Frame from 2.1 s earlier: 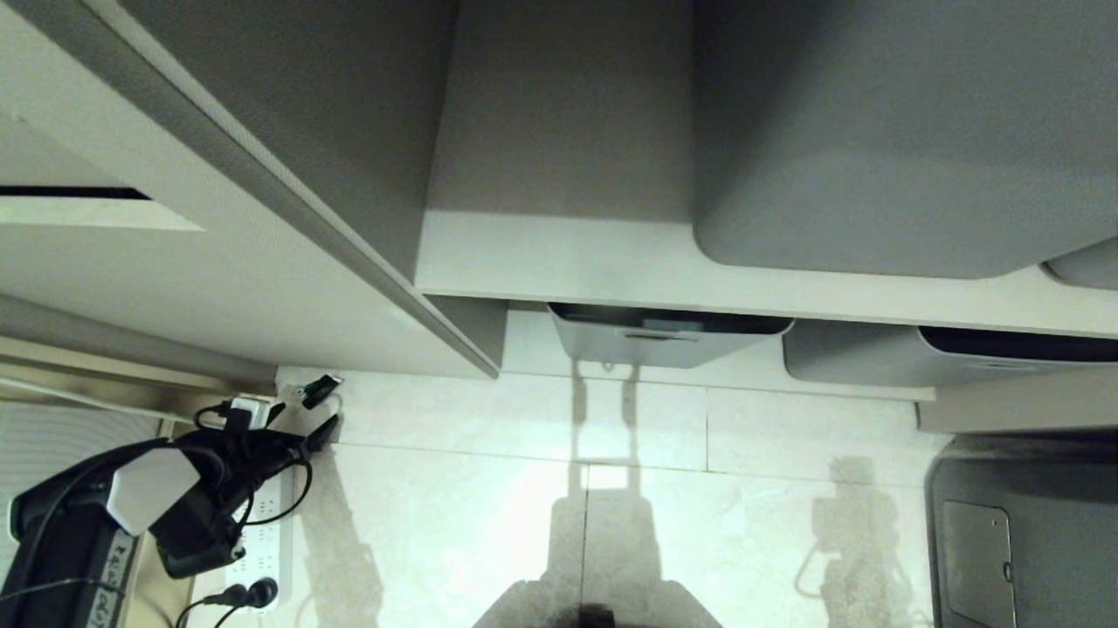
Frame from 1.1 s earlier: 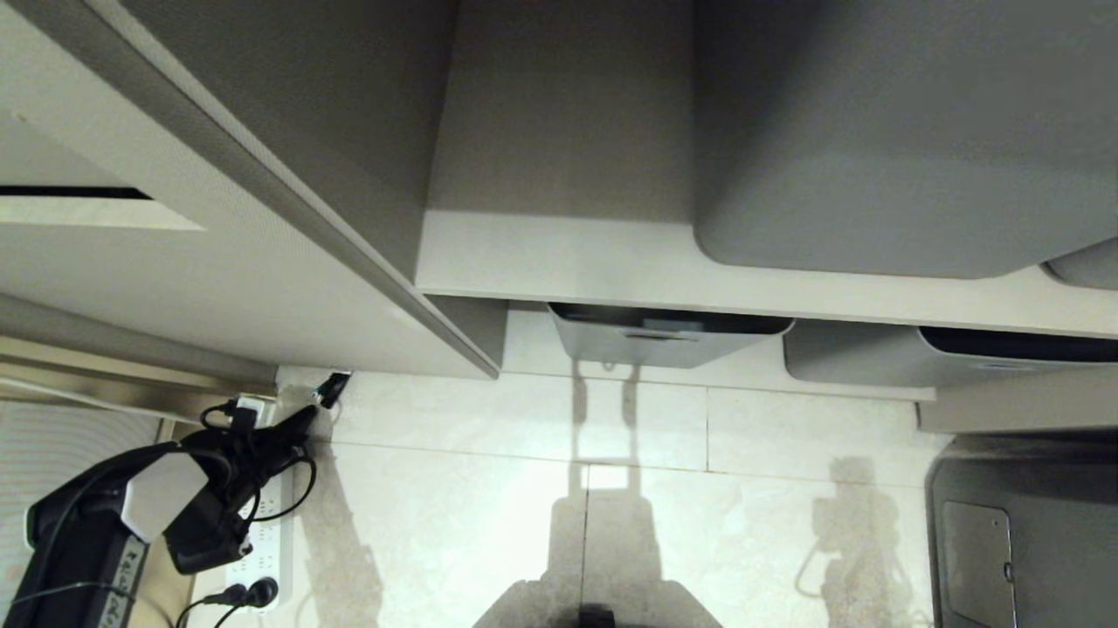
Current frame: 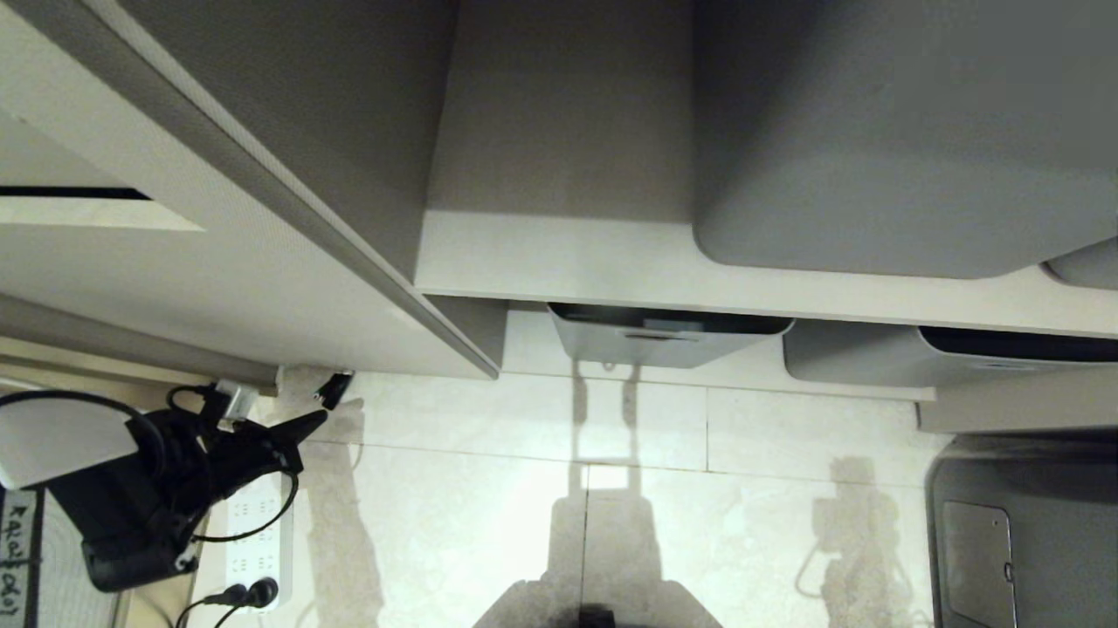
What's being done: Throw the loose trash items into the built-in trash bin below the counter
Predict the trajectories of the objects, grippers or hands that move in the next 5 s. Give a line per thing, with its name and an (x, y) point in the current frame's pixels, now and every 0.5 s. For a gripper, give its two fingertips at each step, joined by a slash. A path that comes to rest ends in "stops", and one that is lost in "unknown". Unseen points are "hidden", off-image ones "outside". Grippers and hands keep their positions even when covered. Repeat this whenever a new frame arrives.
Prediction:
robot's left gripper: (322, 413)/(323, 413) (315, 411)/(316, 412) (308, 403)/(337, 415) (294, 417)/(338, 430) (286, 406)/(334, 419) (300, 399)/(348, 413) (299, 384)/(349, 399) (309, 383)/(358, 397) (313, 382)/(362, 397) (323, 383)/(352, 391) (338, 388)/(339, 389)

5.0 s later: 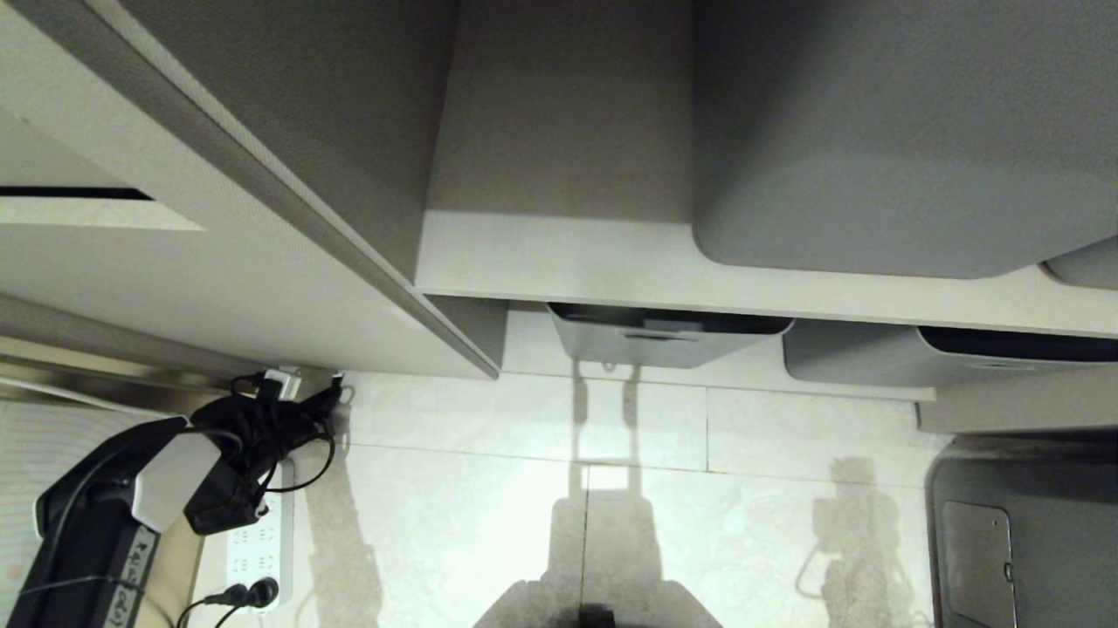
small black wrapper with white edge: (334, 389) (327, 399) (285, 387) (249, 402) (193, 395) (148, 368) (113, 348) (100, 351) (100, 354) (91, 348) (73, 340)
trash bin flap with blue sticker: (24, 153) (24, 153) (24, 153) (24, 153) (24, 153) (24, 153) (24, 153) (25, 153) (28, 140) (38, 120) (101, 152)
robot's left gripper: (338, 388)/(339, 389) (330, 399)/(331, 399) (286, 388)/(287, 388) (248, 409)/(250, 410) (192, 398)/(195, 398) (146, 367)/(149, 367) (109, 344)/(112, 344) (95, 352)/(99, 353) (94, 354)/(98, 355) (87, 349)/(91, 349) (69, 341)/(73, 342)

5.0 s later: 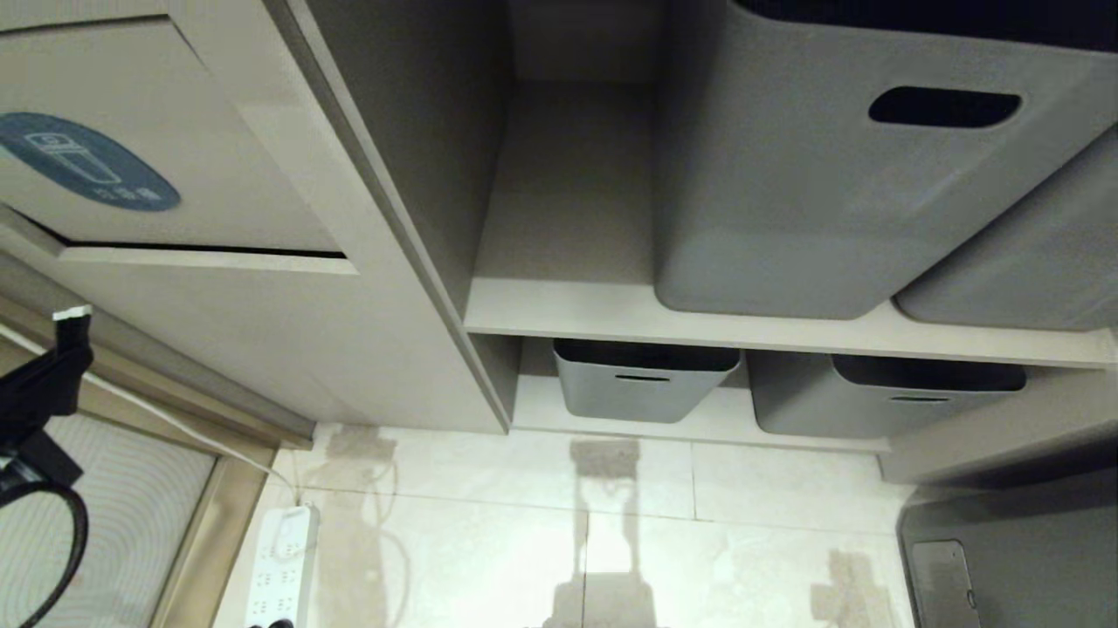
small black wrapper with white edge: (73, 340) (74, 346) (103, 310) (152, 268) (181, 239) hidden hidden hidden hidden hidden hidden
trash bin flap with blue sticker: (101, 152) (175, 188) (206, 204) (207, 203) (213, 191) (218, 182) (217, 183) (216, 183) (208, 199) stops
robot's left gripper: (69, 341)/(73, 342) (70, 353)/(74, 353) (102, 310)/(106, 310) (150, 251)/(153, 251) (189, 241)/(192, 241) (208, 219)/(211, 219) (201, 214)/(236, 216) (185, 209)/(249, 213) (175, 232)/(219, 234) (121, 248)/(124, 248) (89, 446)/(92, 446)

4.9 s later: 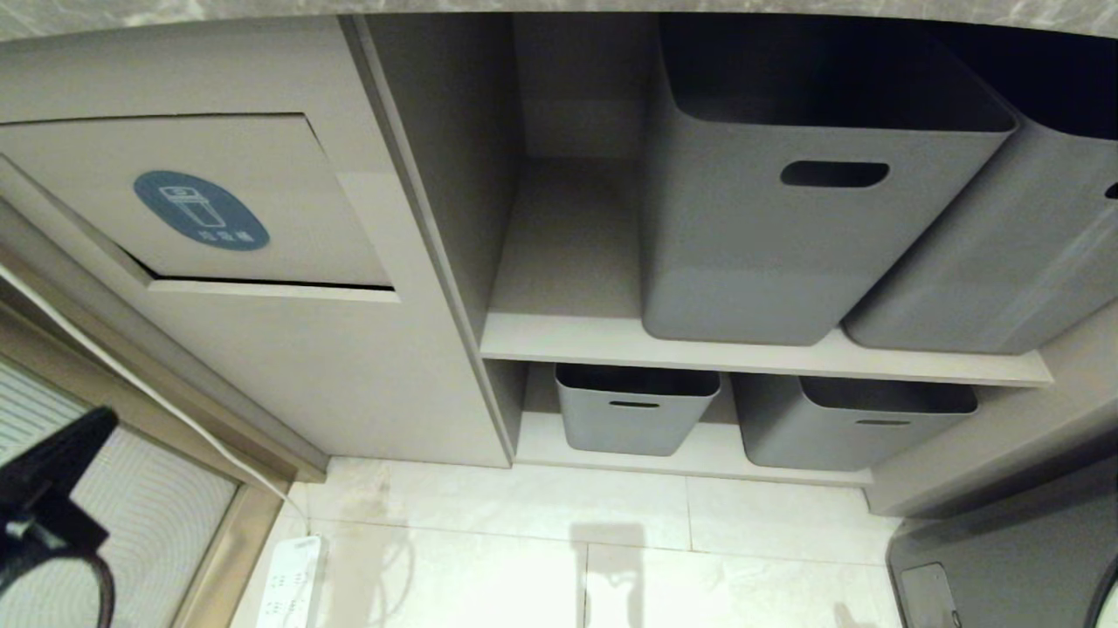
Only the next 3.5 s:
trash bin flap with blue sticker: (206, 204) (209, 206) (210, 206) (222, 214) (258, 238) (288, 261) (311, 281) (334, 301)
robot's left gripper: (93, 406)/(96, 406) outside outside stops

